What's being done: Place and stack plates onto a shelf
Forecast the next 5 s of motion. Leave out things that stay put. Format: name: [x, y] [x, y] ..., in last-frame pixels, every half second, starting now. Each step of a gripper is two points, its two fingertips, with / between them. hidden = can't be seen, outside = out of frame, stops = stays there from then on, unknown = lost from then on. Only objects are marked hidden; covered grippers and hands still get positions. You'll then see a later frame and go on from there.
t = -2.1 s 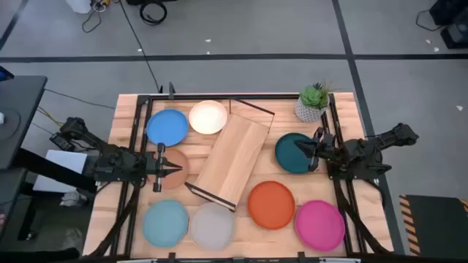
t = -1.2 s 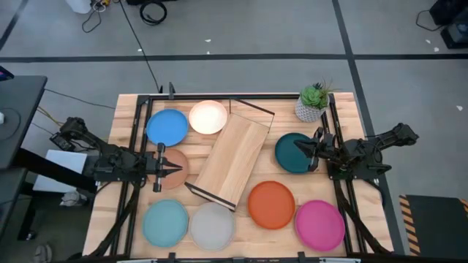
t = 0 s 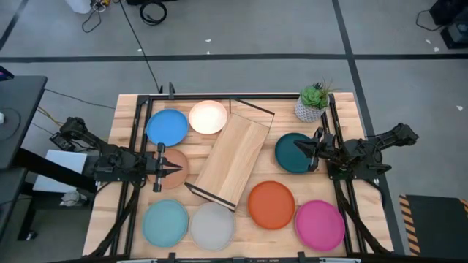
dark teal plate: [295, 153] [295, 153] [295, 153] [295, 153] [295, 153] [295, 151] [288, 143] [274, 145] [260, 148] [248, 147] [244, 135]
robot's left gripper: [182, 168]/[182, 169] [181, 166]/[181, 167] [177, 161]/[177, 162] [177, 160]/[176, 161] [174, 157]/[174, 158] stops
robot's right gripper: [293, 141]/[293, 141] [294, 141]/[294, 140] [294, 142]/[294, 142] [284, 151]/[284, 150] [280, 165]/[281, 160] [277, 165]/[280, 159] [280, 163]/[281, 162] [287, 162]/[287, 162] [273, 169]/[273, 169] [258, 166]/[258, 166] [253, 152]/[253, 152]

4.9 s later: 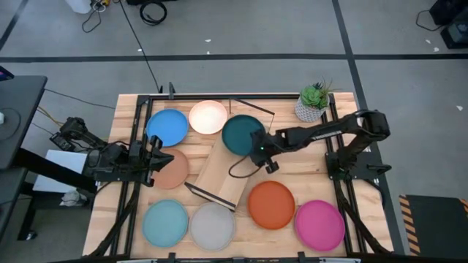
orange plate: [271, 205] [271, 205] [271, 205] [271, 205] [271, 205] [272, 204] [275, 198] [277, 181] [259, 150] [250, 135] [246, 130]
robot's right gripper: [253, 154]/[253, 154] [254, 152]/[253, 149] [263, 164]/[262, 158] [271, 181]/[270, 176] [271, 187]/[271, 182] [271, 185]/[271, 185] [274, 177]/[274, 177] [269, 159]/[269, 158] [248, 129]/[248, 129] [233, 114]/[233, 114] [236, 114]/[235, 112]

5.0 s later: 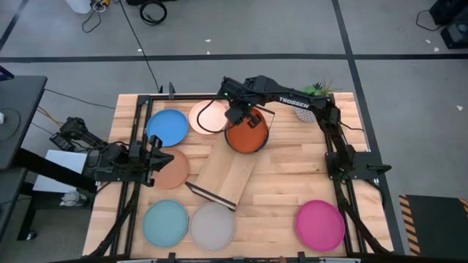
magenta plate: [320, 225] [320, 225] [320, 225] [320, 225] [320, 225] [320, 225] [320, 225] [320, 225] [315, 218] [307, 210] [299, 201]
robot's right gripper: [236, 114]/[235, 112] [234, 116]/[232, 112] [250, 148]/[250, 144] [266, 182]/[266, 178] [277, 210]/[279, 203] [292, 235]/[298, 229] [296, 240]/[302, 234] [300, 239]/[302, 237] [300, 237]/[301, 236] [300, 237]/[303, 233] [302, 226]/[302, 226]

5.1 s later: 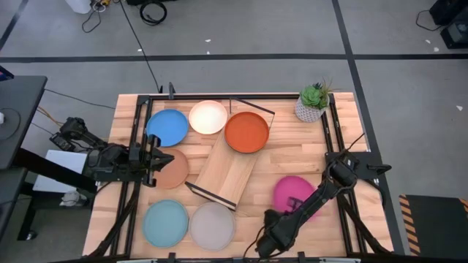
magenta plate: [297, 199] [263, 172] [246, 146] [246, 131] stops
robot's left gripper: [174, 157]/[173, 158] [177, 160]/[176, 161] [177, 165]/[176, 166] [177, 165]/[176, 166] [177, 165]/[177, 167] [178, 166]/[178, 167] [176, 149]/[176, 150] [181, 130]/[181, 131] [190, 129]/[190, 129] [198, 128]/[198, 128] [202, 126]/[202, 127]
robot's right gripper: [294, 221]/[294, 221] [271, 193]/[271, 193] [259, 163]/[259, 162] [260, 152]/[259, 148] [261, 156]/[260, 148] [265, 179]/[265, 172] [258, 174]/[260, 167] [252, 170]/[254, 164] [252, 175]/[253, 169] stops

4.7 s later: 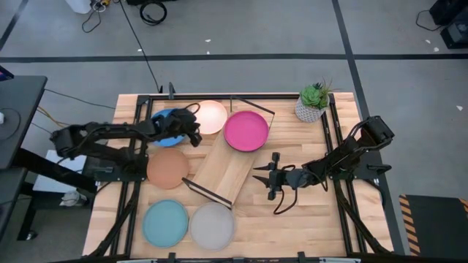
cream plate: [208, 117] [205, 115] [202, 112] [201, 112] [206, 115] [201, 126] [197, 150] [210, 163] [219, 171] [220, 175] [221, 176]
robot's left gripper: [200, 124]/[200, 125] [201, 127]/[202, 130] [201, 130]/[200, 136] [197, 130]/[197, 131] [208, 129]/[208, 130] [207, 135]/[207, 135] [211, 164]/[212, 164] [225, 168]/[225, 168] [238, 180]/[239, 180] [236, 185]/[238, 187] [225, 169]/[228, 174]
robot's right gripper: [252, 175]/[253, 169] [253, 176]/[254, 170] [254, 181]/[255, 174] [255, 182]/[255, 176] [255, 180]/[256, 173] [255, 179]/[256, 173] [253, 179]/[254, 173] [254, 178]/[254, 172] [258, 179]/[259, 173] stops

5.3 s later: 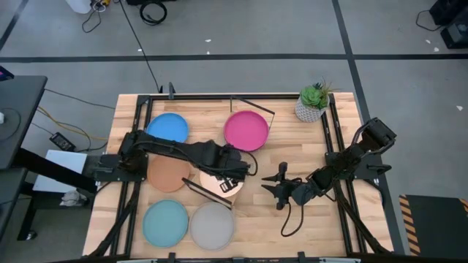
bright blue plate: [167, 132] [167, 132] [167, 132] [167, 132] [167, 132] [167, 132] [166, 131] [172, 129] [184, 127] [224, 135] [246, 134]
robot's left gripper: [222, 165]/[224, 168] [225, 157]/[225, 158] [213, 149]/[213, 150] [198, 146]/[198, 147] [191, 142]/[191, 143] [181, 135]/[186, 138] [180, 137]/[185, 140] [183, 142]/[183, 142] [201, 137]/[201, 137] [227, 150]/[228, 150] [243, 154]/[243, 154]
robot's right gripper: [261, 184]/[261, 179] [265, 193]/[265, 187] stops

